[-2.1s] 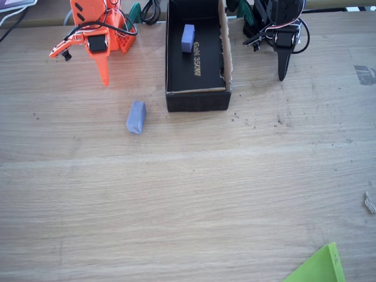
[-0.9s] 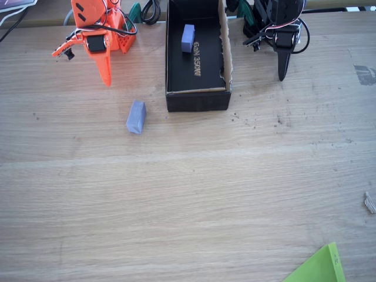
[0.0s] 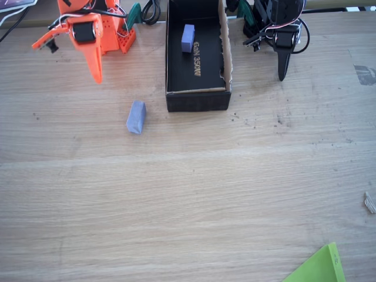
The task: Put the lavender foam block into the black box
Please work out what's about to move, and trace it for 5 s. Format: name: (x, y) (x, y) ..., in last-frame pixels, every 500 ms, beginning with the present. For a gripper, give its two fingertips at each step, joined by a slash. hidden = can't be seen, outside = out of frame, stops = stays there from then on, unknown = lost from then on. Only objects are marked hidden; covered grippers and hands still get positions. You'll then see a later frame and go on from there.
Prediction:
left gripper: (99, 82)/(99, 83) (104, 90)/(105, 91) (119, 86)/(120, 87) (133, 85)/(136, 85) (133, 88)/(136, 89) (131, 86)/(134, 86) (129, 85)/(132, 85) (130, 90)/(132, 91) (129, 94)/(136, 96) (127, 95)/(141, 101) (124, 96)/(144, 105)

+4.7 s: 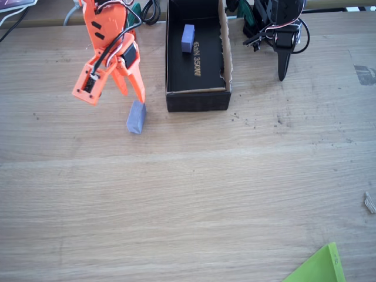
lavender foam block: (136, 117) (136, 117) (136, 117) (136, 117) (136, 117) (136, 117) (134, 117) (131, 116) (130, 110) (125, 81) (121, 53)
left gripper: (126, 96)/(143, 103) (123, 96)/(145, 106) (124, 97)/(149, 102) (125, 97)/(152, 97) (126, 99)/(153, 99) (126, 104)/(153, 105) (126, 107)/(147, 110) (125, 109)/(139, 114) (124, 103)/(136, 108) (118, 77)/(132, 78) (113, 50)/(129, 49)

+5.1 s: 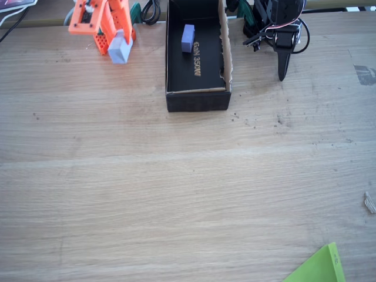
lavender foam block: (120, 47) (162, 30) (186, 24) (195, 33) (198, 49) (199, 53) stops
left gripper: (112, 45)/(128, 43) (153, 31)/(165, 22) (177, 26)/(188, 14) (180, 31)/(191, 20) (170, 41)/(175, 36) (127, 69)/(129, 68) (97, 89)/(97, 90) (100, 88)/(100, 89) (103, 87)/(103, 88) (106, 89)/(107, 90) (106, 86)/(106, 88)

